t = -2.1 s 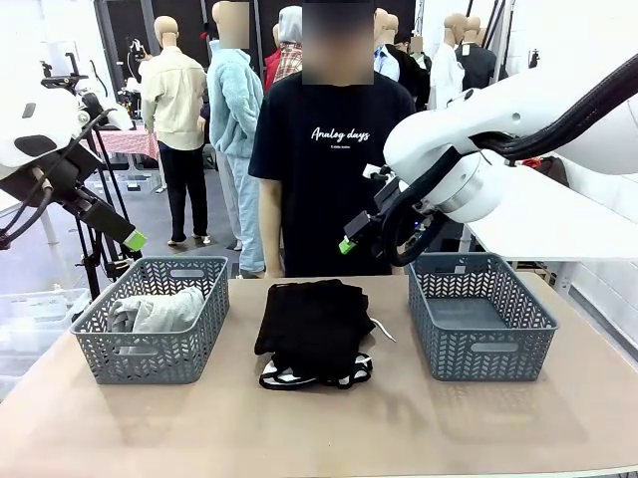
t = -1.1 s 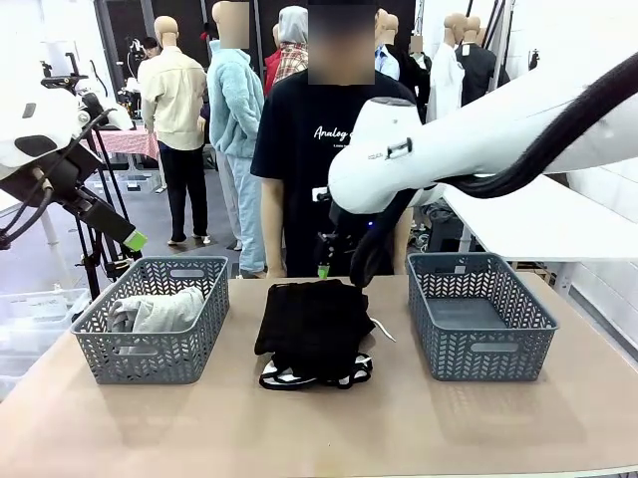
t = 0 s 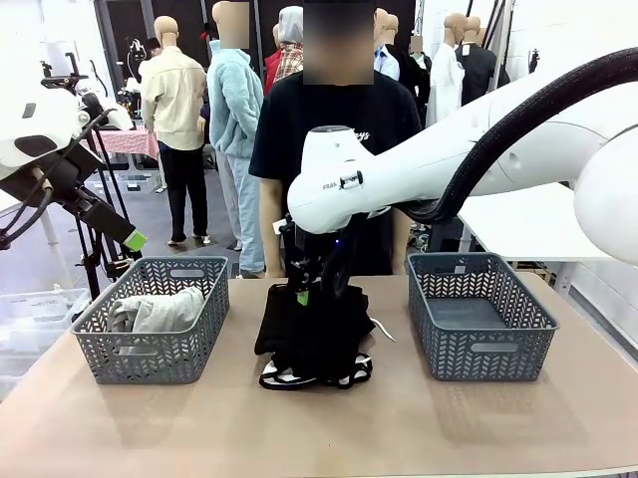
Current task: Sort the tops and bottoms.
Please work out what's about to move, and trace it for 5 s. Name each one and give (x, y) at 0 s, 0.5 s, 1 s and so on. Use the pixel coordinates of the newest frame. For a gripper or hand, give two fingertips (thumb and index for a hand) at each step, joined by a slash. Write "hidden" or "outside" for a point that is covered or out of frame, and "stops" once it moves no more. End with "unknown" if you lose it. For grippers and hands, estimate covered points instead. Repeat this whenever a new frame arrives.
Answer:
black folded garment: (311, 327) (311, 327) (311, 328) (310, 329) (310, 330) (311, 326) (319, 300) (328, 273) (327, 252) (329, 221) (332, 211)
robot's right gripper: (332, 286)/(302, 301) (332, 275)/(303, 292) (338, 287)/(311, 302) (333, 295)/(308, 308) (328, 300)/(317, 306) (323, 300)/(321, 301) (321, 242)/(320, 243) (324, 222)/(322, 223) (325, 222)/(323, 222) (330, 150)/(328, 151) (329, 147)/(327, 148)

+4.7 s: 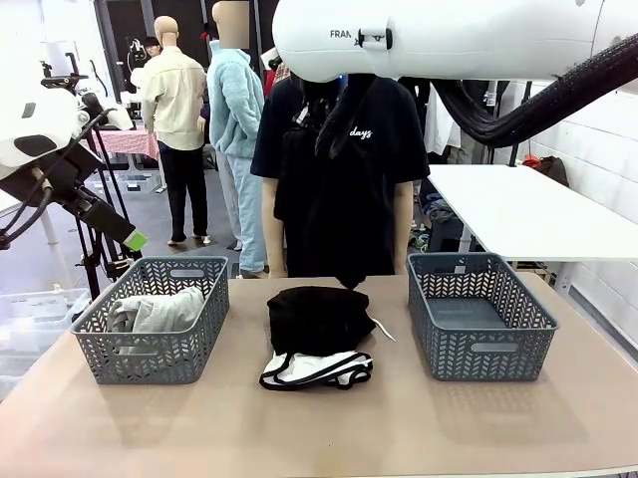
black folded garment: (331, 206) (332, 211) (331, 211) (332, 211) (332, 211) (332, 211) (333, 212) (333, 212) (345, 195) (432, 178) (465, 191)
hand on the right: outside outside outside outside outside (466, 217)/(474, 217) (464, 218)/(477, 230) (462, 223)/(475, 243) (462, 220)/(474, 239) outside outside
robot's right gripper: (328, 143)/(327, 145) (329, 147)/(327, 148) (329, 147)/(327, 148) (329, 147)/(327, 148) (329, 147)/(327, 148) (329, 148)/(327, 149) (329, 149)/(327, 150) (329, 149)/(327, 150) (337, 141)/(335, 142) (425, 98)/(423, 100) (496, 160)/(493, 161)

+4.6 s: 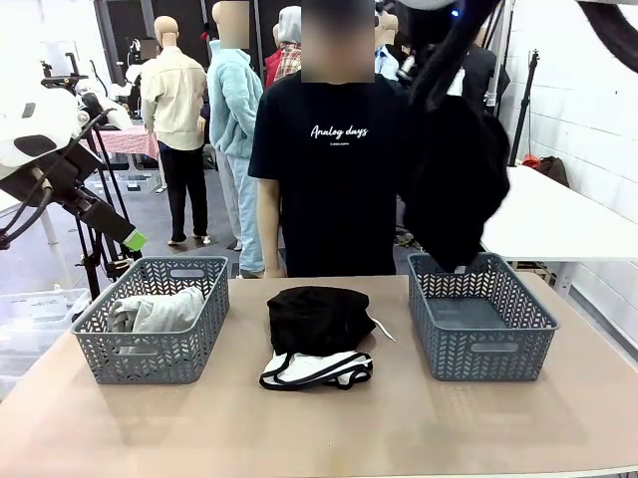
black folded garment: (454, 174) (468, 195) (483, 215) (486, 238) (473, 265) (476, 310) (478, 311) stops
robot's right gripper: (444, 107)/(442, 108) (498, 163)/(496, 164) (491, 163)/(488, 164) (493, 160)/(491, 161) (474, 207)/(472, 208) (471, 270)/(469, 270) (476, 275)/(466, 275) (479, 251)/(447, 253) (475, 225)/(435, 231) stops

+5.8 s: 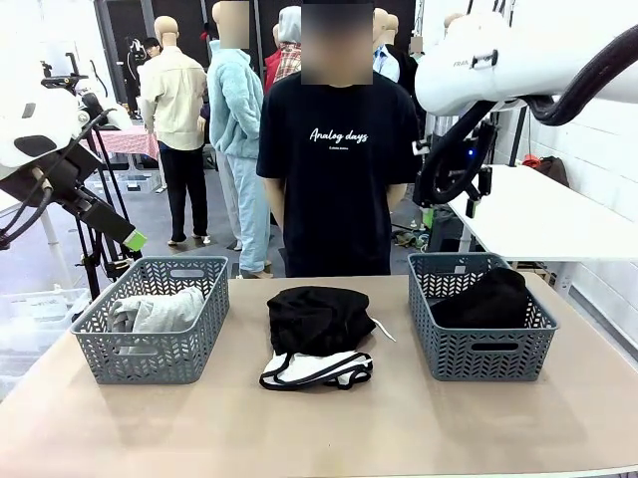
robot's left gripper: (140, 243)/(109, 219) (140, 243)/(109, 219) (140, 243)/(109, 219) (194, 225)/(165, 199) (254, 245)/(229, 224) (260, 249)/(234, 228) (286, 260)/(262, 235) (331, 261)/(303, 242) (333, 262)/(299, 250) (353, 277)/(317, 278) (348, 304)/(311, 304)
robot's right gripper: (471, 219)/(430, 225) (479, 178)/(442, 186) (473, 193)/(443, 197) stops

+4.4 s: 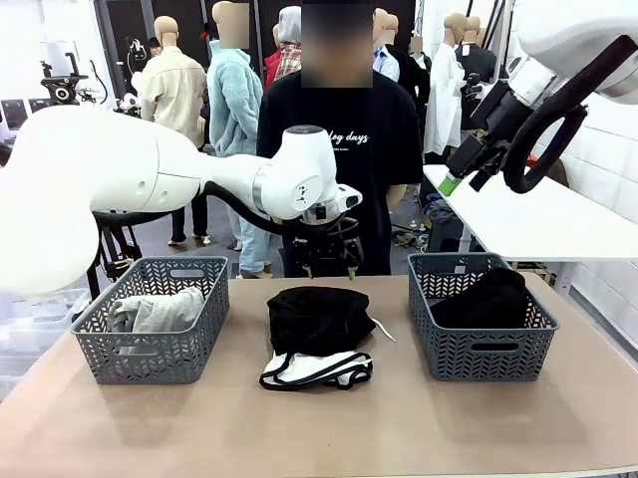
black crumpled garment: (319, 320) (319, 320) (319, 321) (318, 322) (318, 321) (320, 318) (323, 302) (324, 271) (333, 246) (340, 235) (342, 237)
robot's left gripper: (348, 277)/(312, 275) (350, 299)/(313, 299) (338, 311)/(301, 307) (330, 318)/(303, 314) (321, 318)/(311, 317) (324, 306)/(322, 306) (333, 254)/(330, 254) (330, 203)/(328, 202) (331, 164)/(328, 163) (333, 150)/(330, 149) (336, 153)/(333, 152)

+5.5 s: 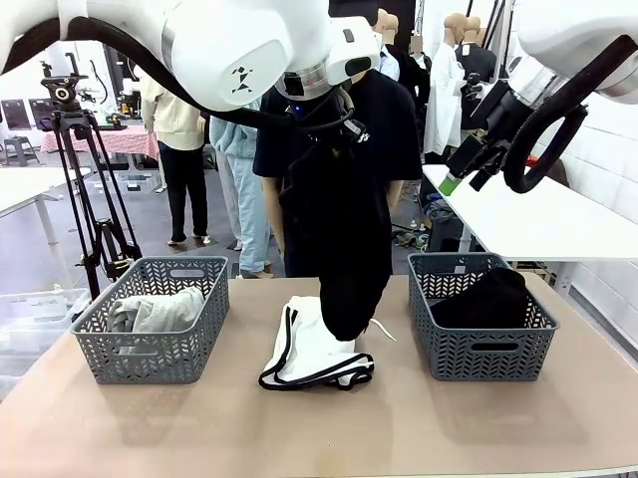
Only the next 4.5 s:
black crumpled garment: (339, 236) (340, 237) (340, 237) (340, 237) (340, 237) (340, 237) (340, 237) (356, 221) (473, 202) (469, 204)
hand on the right: outside (436, 248)/(444, 253) (443, 233)/(453, 245) (450, 219)/(462, 237) (450, 217)/(462, 236) (449, 218)/(460, 237) (450, 218)/(460, 237) (454, 215)/(464, 235) outside outside
robot's left gripper: (336, 153)/(333, 152) (336, 153)/(333, 152) (336, 153)/(333, 152) (336, 153)/(333, 152) (336, 153)/(333, 152) (336, 153)/(333, 152) (336, 153)/(333, 152) (362, 139)/(360, 138) (458, 100)/(455, 99) (467, 105)/(465, 105)
robot's right gripper: (473, 189)/(444, 192) (473, 189)/(444, 192) (473, 189)/(444, 192) (473, 189)/(444, 192) (474, 188)/(444, 191) (525, 149)/(491, 156) (581, 145)/(540, 150) stops

